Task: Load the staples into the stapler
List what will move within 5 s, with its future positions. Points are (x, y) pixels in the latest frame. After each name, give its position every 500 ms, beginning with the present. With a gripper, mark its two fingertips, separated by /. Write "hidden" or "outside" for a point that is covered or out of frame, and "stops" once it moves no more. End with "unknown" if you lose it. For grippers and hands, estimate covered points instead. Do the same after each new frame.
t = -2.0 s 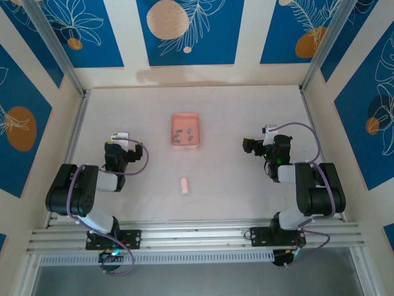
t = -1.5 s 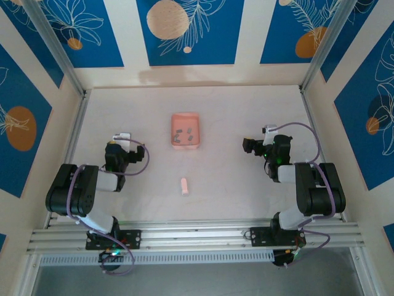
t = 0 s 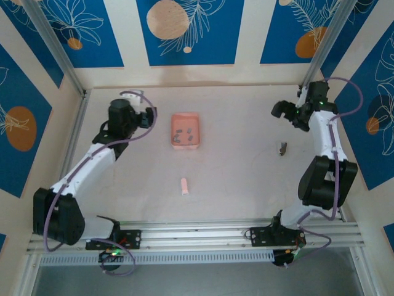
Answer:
gray and white stapler: (282, 149) (282, 149) (282, 149) (282, 148) (271, 146) (252, 143) (218, 147) (214, 143) (211, 139) stops
robot's left gripper: (137, 107)/(153, 108) (167, 124)/(179, 128) (173, 125)/(186, 129) (175, 125)/(187, 129) (177, 125)/(189, 129) (188, 127)/(197, 130) (199, 134)/(207, 139) (202, 134)/(210, 139) (205, 134)/(212, 138) (211, 136)/(214, 138) (211, 136)/(214, 138)
robot's right gripper: (276, 113)/(295, 122) (274, 142)/(290, 146) (278, 143)/(294, 147) (276, 143)/(287, 145) (276, 143)/(282, 145) (252, 136)/(256, 138) (218, 140)/(221, 142) (214, 134)/(217, 137) (212, 131)/(215, 133) (213, 129)/(215, 131) (214, 125)/(221, 129)

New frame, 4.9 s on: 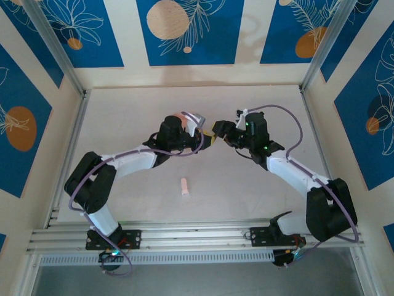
gray and white stapler: (212, 137) (213, 139) (215, 143) (215, 143) (216, 143) (216, 143) (216, 142) (217, 144) (215, 146) (213, 146) (212, 146)
robot's left gripper: (211, 136)/(214, 139) (210, 140)/(212, 143) (213, 143)/(213, 147) (214, 143)/(214, 148) (214, 144)/(214, 149) (215, 142)/(215, 147) (215, 141)/(215, 147) (212, 136)/(213, 147) (210, 139)/(211, 151) (212, 140)/(212, 147) (213, 142)/(213, 146)
robot's right gripper: (212, 126)/(218, 131) (226, 119)/(233, 118) (228, 134)/(231, 123) (225, 146)/(226, 132) (223, 150)/(222, 137) (221, 149)/(220, 138) (221, 147)/(220, 139) (222, 145)/(222, 140) (218, 149)/(219, 144) stops

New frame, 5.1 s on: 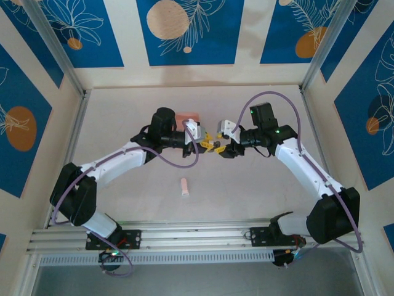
robot's right gripper: (216, 150)/(217, 138) (213, 149)/(219, 144) (213, 148)/(218, 147) (219, 147)/(224, 148) (219, 149)/(225, 149) (215, 141)/(221, 141) (211, 144)/(216, 145) (213, 150)/(218, 151) (213, 149)/(220, 150) (220, 143)/(225, 134) (210, 156)/(211, 142)

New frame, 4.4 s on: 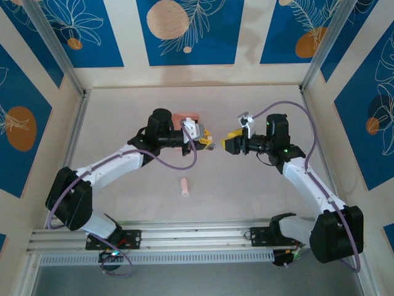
gray and white stapler: (210, 143) (211, 142) (212, 142) (215, 141) (221, 144) (224, 148) (221, 150) stops
robot's left gripper: (211, 137)/(211, 141) (212, 140)/(212, 144) (213, 142)/(213, 145) (213, 132)/(215, 143) (194, 124)/(203, 134) (170, 153)/(186, 155) (170, 174)/(186, 174) (176, 177)/(189, 177) (178, 179)/(188, 179) (181, 180)/(185, 180) (185, 172)/(189, 172)
robot's right gripper: (221, 141)/(227, 136) (210, 155)/(212, 141) (208, 152)/(210, 140) (208, 147)/(209, 141) (214, 145)/(218, 143) (222, 148)/(227, 149) (218, 147)/(223, 148) (214, 148)/(224, 149) (217, 143)/(228, 144) stops

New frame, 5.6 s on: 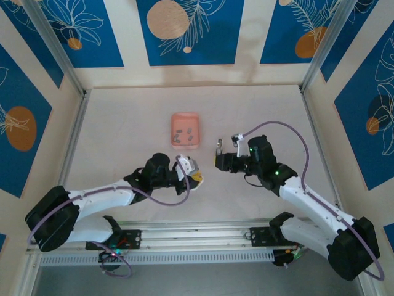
pink stapler: (198, 182) (205, 182) (206, 182) (205, 183) (204, 181) (204, 180) (205, 179) (206, 179) (208, 179) (211, 177) (228, 165)
robot's left gripper: (200, 175)/(202, 179) (208, 181)/(208, 185) (209, 181)/(209, 185) (209, 181)/(208, 186) (209, 178)/(209, 183) (208, 170)/(209, 175) (208, 170)/(209, 175) (212, 176)/(212, 180) (213, 176)/(213, 181) (212, 166)/(213, 178) (180, 149)/(195, 160)
robot's right gripper: (214, 159)/(221, 158) (214, 175)/(219, 174) (211, 183)/(215, 182) (211, 184)/(215, 184) (214, 185)/(219, 186) (216, 179)/(222, 177) (218, 187)/(221, 179) (211, 190)/(214, 177) (206, 187)/(208, 175) (205, 181)/(205, 176) (225, 167)/(229, 166)

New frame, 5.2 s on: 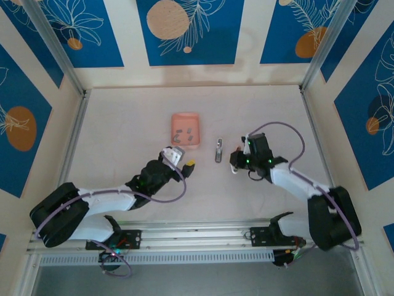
pink stapler: (236, 160) (234, 153) (231, 152) (231, 152) (231, 152) (231, 152) (231, 152) (231, 152) (231, 152) hidden (231, 152)
pink tray of staples: (185, 131) (185, 131) (185, 131) (185, 131) (185, 131) (185, 131) (186, 132) (186, 142) (186, 158) (186, 166) (186, 166)
robot's left gripper: (177, 150)/(192, 160) (175, 153)/(191, 162) (176, 153)/(191, 163) (177, 146)/(194, 157) (179, 134)/(192, 141) (189, 137)/(199, 145) (188, 144)/(197, 153) (189, 156)/(196, 166) (188, 183)/(196, 193) (172, 164)/(186, 171) (154, 168)/(166, 167)
robot's right gripper: (232, 158)/(236, 159) (230, 151)/(235, 152) (229, 149)/(234, 150) (229, 146)/(239, 148) (228, 150)/(238, 152) (230, 153)/(240, 154) (233, 153)/(243, 154) (233, 153)/(242, 154) (229, 157)/(238, 158) (209, 163)/(218, 162) (182, 161)/(192, 160)

